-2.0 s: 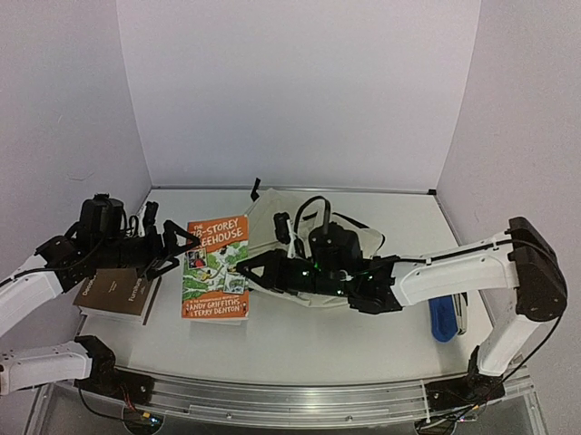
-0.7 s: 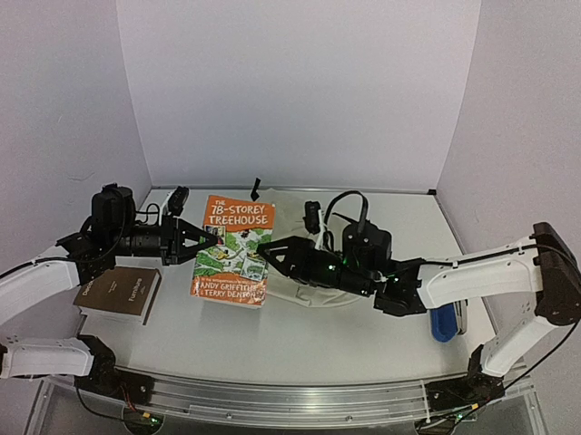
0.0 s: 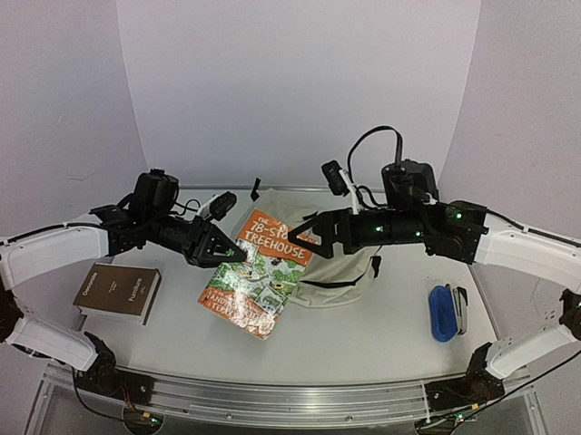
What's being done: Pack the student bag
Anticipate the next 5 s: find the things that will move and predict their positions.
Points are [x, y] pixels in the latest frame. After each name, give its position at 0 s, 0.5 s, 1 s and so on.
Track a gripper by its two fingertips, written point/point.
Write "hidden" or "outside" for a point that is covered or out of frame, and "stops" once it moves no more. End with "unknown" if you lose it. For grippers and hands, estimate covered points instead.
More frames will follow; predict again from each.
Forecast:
orange Treehouse paperback: [258, 274] [270, 301] [270, 304] [270, 304] [299, 261] [378, 196] [411, 184] [413, 194] [411, 198] [405, 213] [396, 233]
robot's left gripper: [244, 260]/[244, 257] [259, 283]/[258, 281] [260, 285]/[259, 283] [261, 288]/[260, 286] [263, 259]/[275, 260] [283, 255]/[306, 260] [330, 250]/[355, 261] [350, 247]/[374, 264] [350, 256]/[354, 259] [336, 238]/[337, 238] [306, 217]/[307, 217]
robot's right gripper: [290, 236]/[314, 229] [292, 255]/[306, 248] [298, 269]/[300, 268] [298, 275]/[298, 275] [318, 240]/[322, 241] [405, 169]/[413, 170] [422, 180]/[429, 181] [424, 185]/[432, 187] [424, 192]/[431, 194] [421, 194]/[428, 197] [421, 227]/[426, 230]

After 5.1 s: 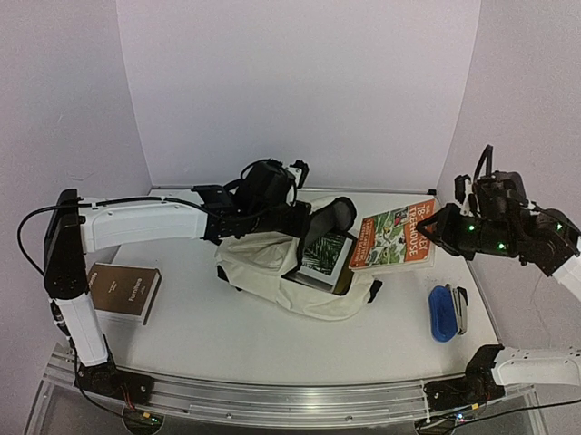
orange Treehouse paperback: [394, 237] [363, 265] [350, 247] [349, 256] [316, 251] hidden hidden [292, 252] [288, 250] [285, 247] [283, 247]
cream backpack: [297, 260] [294, 266] [294, 267] [293, 268] [288, 267] [284, 266] stops
grey book with leaf photo: [320, 259] [314, 265] [314, 269] [310, 272] [301, 265] stops
mustard yellow folder: [330, 270] [325, 275] [325, 280] [324, 282] [319, 276] stops
robot's left gripper: [306, 217]/[307, 217] [322, 227]/[322, 227] [321, 228]/[322, 229] [323, 229]/[324, 230] [326, 231]/[326, 231] [325, 229]/[325, 230] [308, 217]/[308, 218] [307, 218]/[308, 218] [309, 222]/[310, 222] [306, 221]/[307, 221] [258, 231]/[260, 230]
robot's right gripper: [421, 227]/[426, 230] [391, 252]/[395, 256] [381, 232]/[385, 237] [379, 256]/[383, 261] [349, 239]/[352, 244] [309, 238]/[317, 246] [318, 249]/[338, 263] [318, 256]/[329, 263] [305, 251]/[313, 255] [299, 246]/[307, 250] [335, 220]/[353, 229]

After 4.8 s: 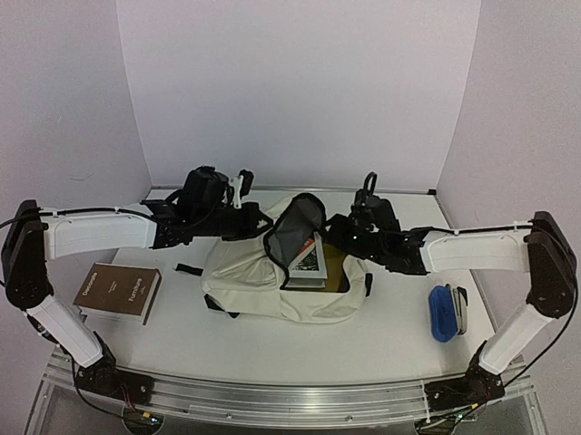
brown and white Decorate Furniture book: [118, 293] [118, 293] [118, 293] [118, 293] [118, 293] [117, 292] [115, 290] [127, 280] [153, 272] [172, 275] [186, 283]
robot's left gripper: [271, 224]/[271, 224] [238, 248]/[250, 243] [196, 232]/[225, 222] [135, 259]/[170, 253] [139, 268]/[161, 271] [144, 273]/[154, 276] [150, 270]/[151, 270] [154, 255]/[155, 255] [168, 239]/[168, 239] [180, 228]/[180, 227] [167, 239]/[170, 237]
robot's right gripper: [324, 227]/[339, 234] [354, 211]/[377, 224] [367, 212]/[395, 227] [375, 216]/[405, 232] [383, 212]/[413, 231] [384, 213]/[414, 232] [385, 213]/[414, 233] [386, 216]/[416, 236] [387, 215]/[417, 235] [379, 219]/[410, 238] [378, 220]/[408, 239]

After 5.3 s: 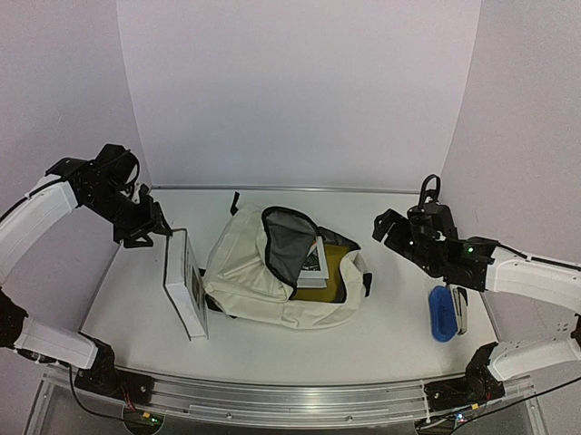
cream backpack: [282, 269] [282, 269] [282, 269] [282, 269] [282, 269] [286, 269] [294, 267] stops
brown and white Decorate Furniture book: [185, 283] [185, 284] [185, 284] [182, 286] [177, 287] [180, 259] [214, 202] [236, 186] [240, 188] [246, 192] [273, 181]
grey book with leaf photo: [299, 263] [299, 263] [299, 263] [299, 263] [299, 263] [300, 262] [310, 258] stops
robot's left gripper: [153, 244]/[171, 234] [152, 248]/[184, 229] [163, 259]/[197, 244] [163, 258]/[184, 251] [163, 262]/[178, 258] [155, 236]/[169, 228] [181, 183]/[188, 173] [202, 161]/[200, 152] [207, 162]/[204, 153] [216, 168]/[213, 159] [216, 185]/[221, 166]
robot's right gripper: [378, 220]/[408, 239] [378, 220]/[408, 239] [378, 220]/[408, 239] [378, 221]/[408, 240] [378, 223]/[408, 241] [365, 215]/[393, 232] [322, 202]/[335, 212] [311, 204]/[313, 215] [297, 192]/[293, 203] [291, 191]/[287, 198] [309, 180]/[309, 185]

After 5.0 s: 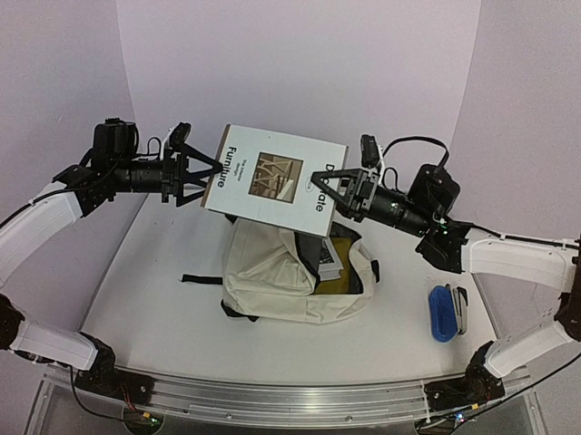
orange Treehouse paperback: hidden hidden hidden hidden [282, 246] [263, 251] [260, 256] hidden hidden hidden hidden
cream backpack: [295, 266] [295, 266] [295, 266] [293, 263] [282, 257] [265, 261] [264, 265] [263, 266] [262, 266] [260, 266] [257, 266]
brown and white Decorate Furniture book: [275, 180] [348, 178] [390, 191] [396, 196] [382, 212] [357, 227] [343, 228] [332, 238] [317, 252] [296, 254] [268, 255]
grey book with leaf photo: [311, 257] [311, 257] [311, 257] [310, 256] [301, 253] [283, 258] [284, 265] [284, 266] hidden hidden [275, 266]
mustard yellow folder: [326, 267] [326, 267] [326, 267] [326, 265] [320, 260] [304, 265] [303, 271] [303, 272] hidden hidden [293, 273]
robot's left gripper: [213, 187]/[222, 167] [230, 220]/[249, 204] [267, 230]/[288, 215] [289, 225]/[290, 224] [273, 180]/[274, 179] [270, 188]/[271, 187] stops
robot's right gripper: [314, 177]/[315, 183] [366, 172]/[376, 177] [403, 184]/[415, 190] [412, 186]/[423, 192] [398, 202]/[406, 209] [383, 217]/[387, 227] [368, 217]/[371, 227] [357, 228]/[360, 238] [339, 250]/[343, 260] [310, 239]/[314, 249] [274, 244]/[283, 257]

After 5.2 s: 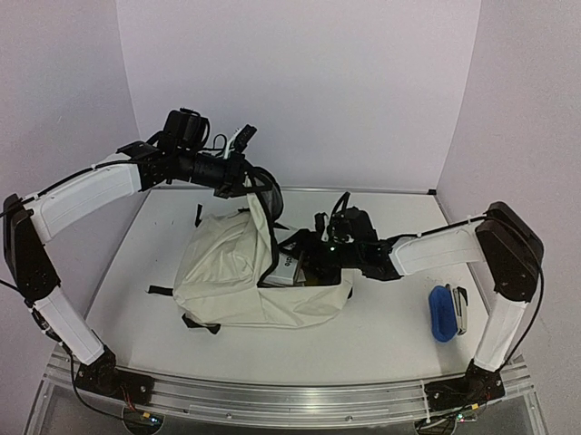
cream backpack: [255, 266] [255, 266] [254, 266] [250, 270] [249, 275] [250, 278] [250, 278] [251, 279] [251, 280] [254, 277] [259, 273]
brown and white Decorate Furniture book: [257, 256] [249, 256] [241, 256] [245, 263] [247, 268] hidden hidden hidden hidden hidden hidden
grey book with leaf photo: [275, 266] [275, 266] [275, 266] [270, 272] [266, 275] hidden hidden hidden hidden hidden hidden
mustard yellow folder: [293, 273] [293, 273] [293, 273] [291, 277] [289, 279] hidden hidden hidden hidden hidden [280, 299]
robot's left gripper: [272, 186]/[272, 186] [271, 187]/[271, 186] [271, 187]/[271, 187] [271, 189]/[271, 189] [313, 235]/[321, 234] [285, 230]/[311, 229] [223, 251]/[251, 234] [221, 279]/[251, 263] [209, 270]/[240, 259] [225, 225]/[249, 213] [212, 210]/[236, 201]
robot's right gripper: [280, 247]/[297, 262] [296, 240]/[316, 252] [274, 254]/[287, 260] [258, 253]/[277, 260] [355, 202]/[383, 219] [337, 221]/[368, 232] [319, 231]/[343, 240] [325, 249]/[325, 249] [305, 290]/[305, 290] [272, 297]/[283, 298] [303, 263]/[323, 267]

